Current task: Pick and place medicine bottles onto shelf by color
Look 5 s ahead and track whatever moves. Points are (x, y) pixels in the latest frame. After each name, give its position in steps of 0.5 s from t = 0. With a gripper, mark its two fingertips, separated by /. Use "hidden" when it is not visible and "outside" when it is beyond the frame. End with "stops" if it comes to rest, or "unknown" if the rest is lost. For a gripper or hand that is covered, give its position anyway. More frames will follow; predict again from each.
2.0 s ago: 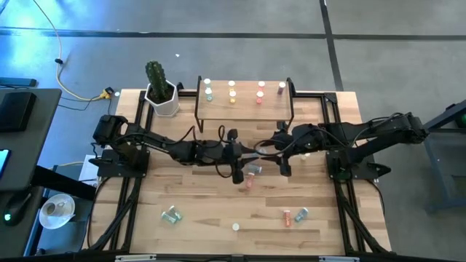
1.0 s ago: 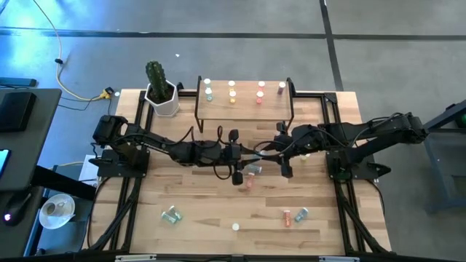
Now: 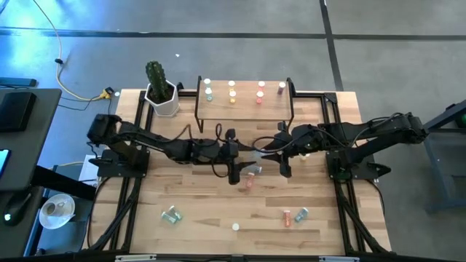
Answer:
blue medicine bottle: (258, 154) (270, 113) (293, 76) (284, 87) hidden hidden hidden hidden hidden hidden (281, 98)
robot's left gripper: (255, 150)/(257, 161) (236, 136)/(237, 149) (215, 130)/(217, 142) (212, 129)/(215, 139) stops
robot's right gripper: (261, 156)/(261, 151) (271, 112)/(273, 106) (294, 77)/(297, 75) (282, 95)/(285, 92) (281, 97)/(284, 95) (279, 100)/(283, 97) (280, 99)/(283, 96) (279, 97)/(284, 93) (283, 94)/(288, 89) (287, 126)/(291, 120) (273, 172)/(273, 165)

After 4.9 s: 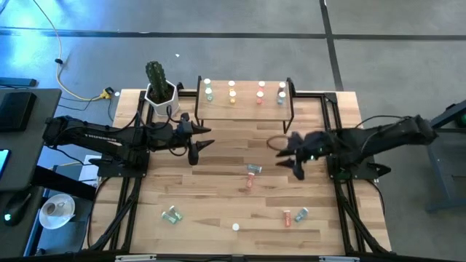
yellow medicine bottle: (236, 227) (236, 227) (236, 227) (236, 227) (236, 227) (236, 226) (237, 226) (237, 226) (237, 225) (239, 219) (242, 192)
robot's left gripper: (212, 130)/(214, 140) (212, 145)/(213, 155) (216, 173)/(215, 183) (228, 197)/(226, 209) (237, 212)/(234, 223) (237, 217)/(234, 229) (238, 220)/(235, 232) (243, 221)/(240, 233) (241, 221)/(239, 230) (243, 217)/(241, 223) (246, 190)/(245, 196)
robot's right gripper: (275, 164)/(276, 157) (266, 196)/(263, 188) (260, 200)/(258, 192) (258, 196)/(256, 188) (254, 184)/(254, 176) (253, 180)/(253, 172) (253, 180)/(253, 172) (253, 180)/(253, 172) (253, 180)/(253, 172) (253, 180)/(253, 172) (262, 172)/(260, 163)

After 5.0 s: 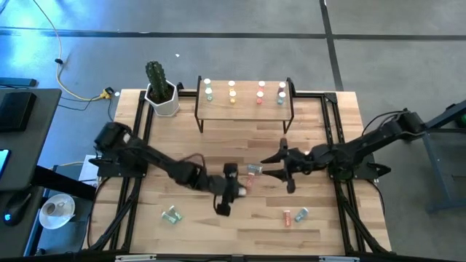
yellow medicine bottle: (242, 192) (235, 135) (230, 101) stops
robot's left gripper: (246, 190)/(245, 196) (241, 127)/(242, 133) (232, 92)/(234, 98) (235, 101)/(237, 106) (235, 100)/(237, 105) (234, 100)/(236, 105) (232, 101)/(235, 106) (232, 101)/(235, 106) (231, 101)/(234, 107) (229, 101)/(233, 109) (227, 104)/(231, 112)
robot's right gripper: (262, 172)/(260, 163) (266, 170)/(265, 161) (264, 163)/(264, 155) stops

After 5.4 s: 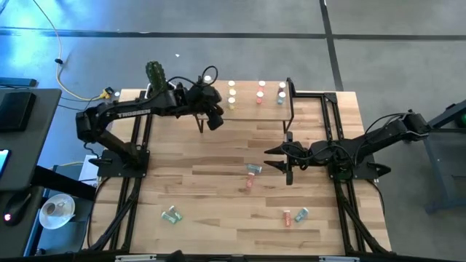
green medicine bottle: hidden hidden (205, 90) (206, 91) (207, 92) (209, 92) (210, 92) stops
robot's left gripper: (217, 101)/(222, 109) (206, 94)/(212, 101) (199, 90)/(206, 96) (203, 95)/(210, 101) (203, 95)/(209, 101) (205, 98)/(211, 104) stops

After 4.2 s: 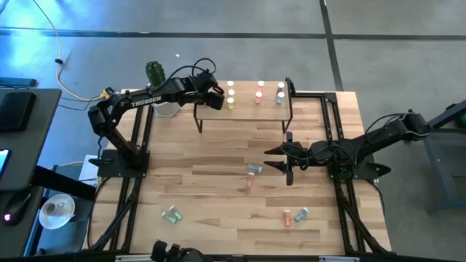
green medicine bottle: (212, 92) (213, 93) (213, 94) (214, 95) (214, 96) (213, 97) (212, 111) (214, 134) hidden (220, 153) (220, 155)
robot's left gripper: (205, 96)/(211, 98) (207, 98)/(211, 99) (207, 99)/(211, 101) (206, 100)/(210, 102) (208, 102)/(212, 105) (204, 100)/(208, 104) (202, 109)/(206, 113) (208, 136)/(210, 142) (209, 151)/(210, 158) (214, 147)/(213, 153) (214, 149)/(213, 155)
robot's right gripper: (264, 161)/(264, 153) (264, 162)/(264, 153) (264, 161)/(264, 153) (264, 161)/(264, 153) (264, 161)/(264, 153) (264, 161)/(264, 153) (264, 162)/(264, 154) (264, 165)/(263, 156) (259, 153)/(258, 144) (247, 149)/(247, 141) (244, 148)/(243, 140)

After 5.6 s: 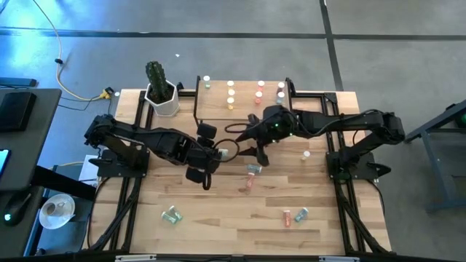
green medicine bottle: (221, 154) (225, 151) (229, 148) (231, 147) (232, 146) (232, 146) (232, 145) (237, 139) (241, 140) (248, 137) (255, 133)
robot's left gripper: (215, 148)/(213, 155) (220, 147)/(217, 152) (225, 143)/(222, 148) (227, 143)/(223, 147) (227, 142)/(223, 146) (227, 143)/(224, 147) (227, 141)/(224, 149) (224, 139)/(222, 150) (226, 133)/(225, 144) (244, 125)/(243, 137) (254, 122)/(252, 135)
robot's right gripper: (237, 154)/(235, 142) (234, 152)/(233, 143) (234, 154)/(233, 146) (235, 154)/(233, 148) (234, 153)/(233, 149) (235, 152)/(234, 149) (234, 150)/(233, 147) (241, 142)/(241, 138) (244, 146)/(242, 141) (261, 133)/(260, 128) (265, 133)/(264, 128)

